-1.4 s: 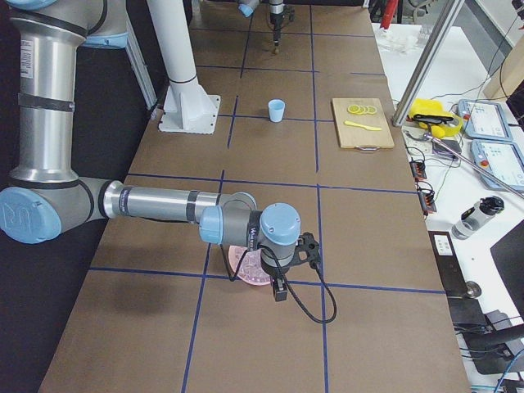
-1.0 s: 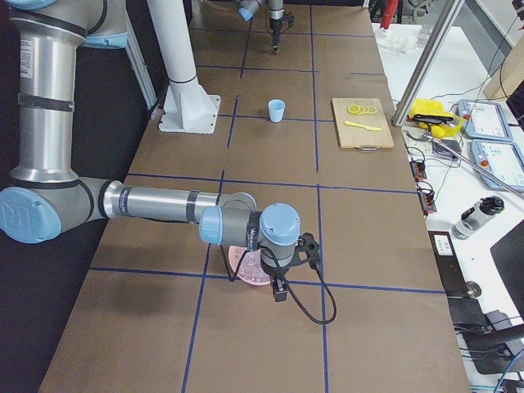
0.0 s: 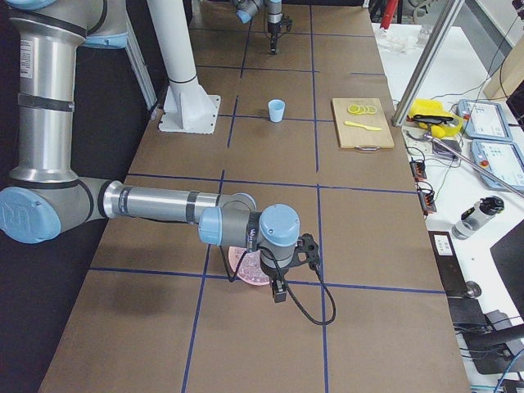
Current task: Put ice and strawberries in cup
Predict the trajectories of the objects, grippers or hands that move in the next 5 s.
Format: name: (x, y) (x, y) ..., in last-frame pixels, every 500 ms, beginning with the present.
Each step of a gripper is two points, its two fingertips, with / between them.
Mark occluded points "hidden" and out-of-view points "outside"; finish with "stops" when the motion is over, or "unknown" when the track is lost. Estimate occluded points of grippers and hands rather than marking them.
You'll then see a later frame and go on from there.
small red strawberry: (273, 52) (277, 51) (280, 50) (283, 62) (284, 79) (281, 93) (279, 100) (279, 102) hidden hidden hidden
long metal reacher tool: (470, 164) (479, 137) (488, 110) (485, 109) (479, 118) stops
robot's left gripper: (271, 51)/(270, 56) (272, 51)/(271, 54) (275, 49)/(275, 52) (279, 60)/(279, 62) (281, 83)/(283, 86) (277, 97)/(279, 100) (273, 99)/(275, 103) (271, 94)/(276, 104) (274, 80)/(275, 91) (295, 44)/(291, 54) (299, 6)/(295, 13)

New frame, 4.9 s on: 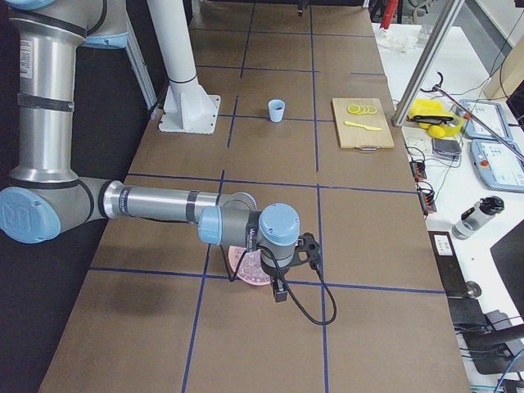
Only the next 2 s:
robot's left gripper: (301, 12)/(296, 19) outside/(286, 5) stops

